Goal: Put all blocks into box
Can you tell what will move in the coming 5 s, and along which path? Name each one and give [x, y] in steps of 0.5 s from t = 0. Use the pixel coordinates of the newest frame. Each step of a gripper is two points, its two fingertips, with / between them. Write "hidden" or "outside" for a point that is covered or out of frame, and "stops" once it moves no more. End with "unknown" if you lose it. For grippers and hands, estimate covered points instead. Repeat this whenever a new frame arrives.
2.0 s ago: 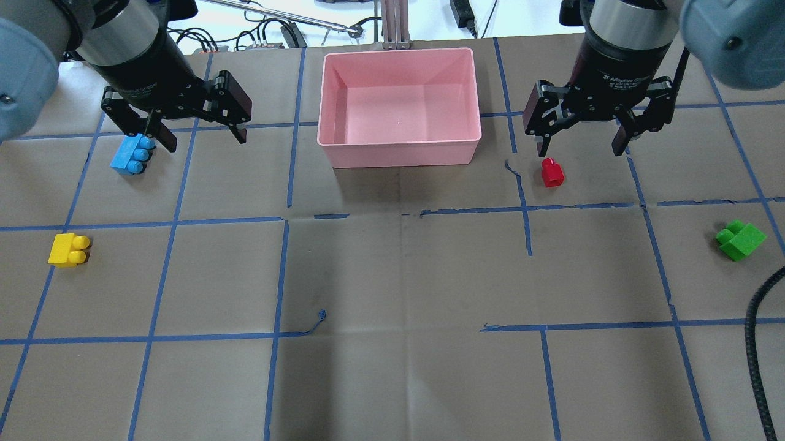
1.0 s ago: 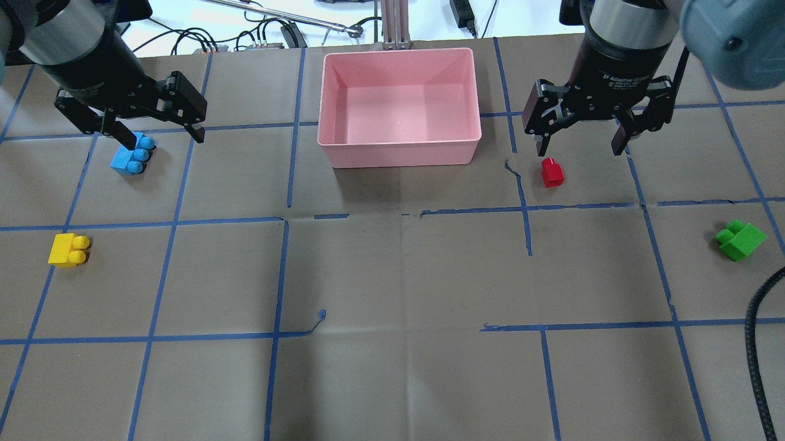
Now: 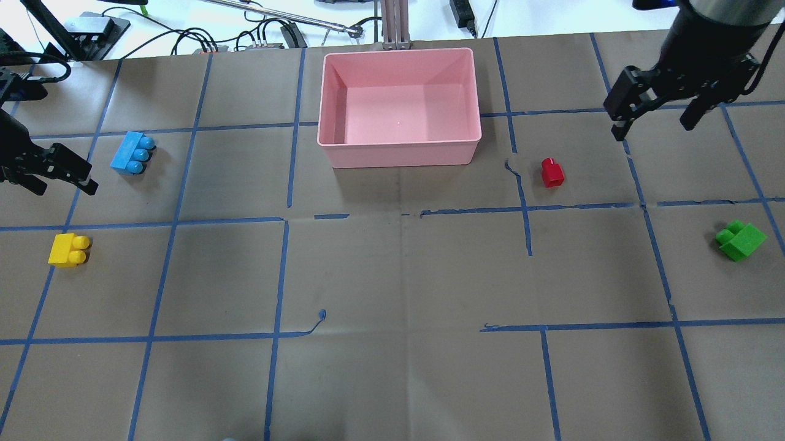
yellow block: [69, 250] [69, 250] [69, 250] [68, 250] [85, 235] [143, 182] [201, 128] [263, 94] [335, 109] [365, 115] [365, 115]
green block: [740, 240] [740, 240] [740, 240] [740, 240] [740, 240] [740, 241] [740, 241] [740, 242] [742, 242] [748, 239] [754, 208]
robot's left gripper: [48, 191]/[95, 190] [46, 198]/[88, 201] [48, 224]/[87, 228] [51, 246]/[90, 250] [59, 250]/[89, 253] [71, 217]/[94, 219] [158, 125]/[182, 132] [269, 74]/[293, 82] [338, 76]/[362, 87] [305, 60]/[341, 75] [179, 79]/[218, 88]
robot's right gripper: [618, 137]/[681, 128] [726, 138]/[777, 117] outside [760, 198]/outside [727, 230]/[755, 207] [719, 244]/[746, 222] [719, 247]/[742, 228] [719, 247]/[741, 228] [724, 249]/[742, 231] [732, 244]/[749, 227] [744, 213]/[764, 195]

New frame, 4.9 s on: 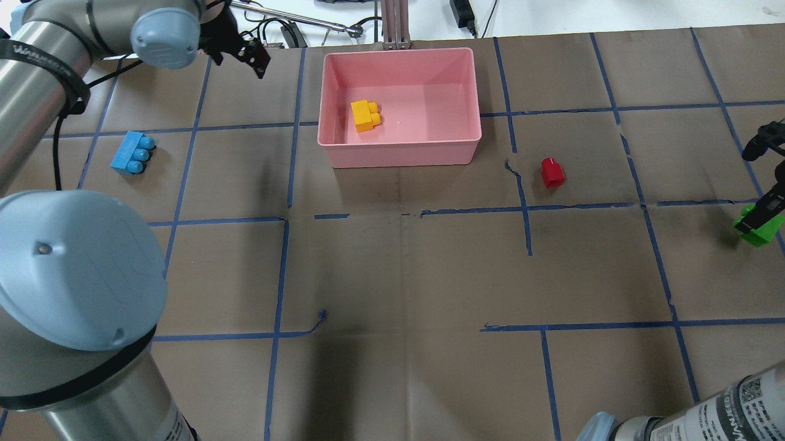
blue block: [133, 153] [133, 153] [133, 153] [131, 154] [165, 141] [219, 120] [274, 99] [329, 108] [347, 128] stops
green block: [759, 224] [737, 157] [707, 130] [551, 91] [484, 84] [470, 97] [456, 110] [450, 115] stops
robot's left gripper: [211, 66]/[250, 77] [118, 114]/[158, 120] [111, 135]/[145, 145] [122, 148]/[152, 157] [127, 146]/[149, 152] [155, 127]/[179, 129] [245, 98]/[271, 94] [325, 88]/[352, 83] [325, 86]/[366, 79] [289, 93]/[338, 88] [241, 103]/[298, 98]
robot's right gripper: [742, 225]/[761, 207] [714, 160]/[740, 143] [628, 97]/[661, 85] [508, 72]/[543, 66] [432, 81]/[464, 79] [414, 97]/[446, 98] [426, 82]/[469, 83] [505, 81]/[550, 80] [537, 127]/[578, 125] [530, 161]/[569, 160] [537, 169]/[555, 168]

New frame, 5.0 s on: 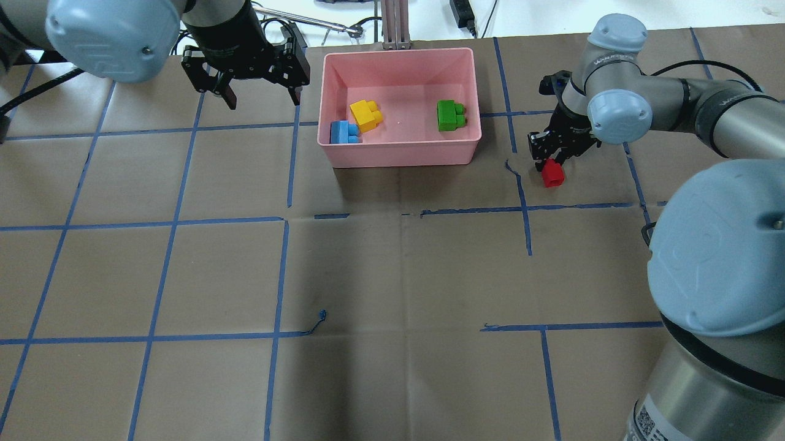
red block: [552, 173] [557, 167] [562, 135] [539, 80] [479, 64] [446, 80] [429, 113] stops
robot's left gripper: [237, 104]/[295, 100] [208, 121]/[271, 115] [200, 135]/[264, 129] [198, 135]/[263, 128] [197, 136]/[262, 129] [194, 140]/[260, 132] [189, 144]/[255, 133] stops
robot's right gripper: [538, 170]/[554, 169] [544, 162]/[557, 161] [552, 110]/[565, 109] [526, 74]/[540, 74] [470, 58]/[484, 59] [425, 73]/[438, 74] [412, 87]/[438, 90] [421, 74]/[463, 77] [476, 66]/[525, 65] [511, 104]/[568, 101] [525, 136]/[588, 133]

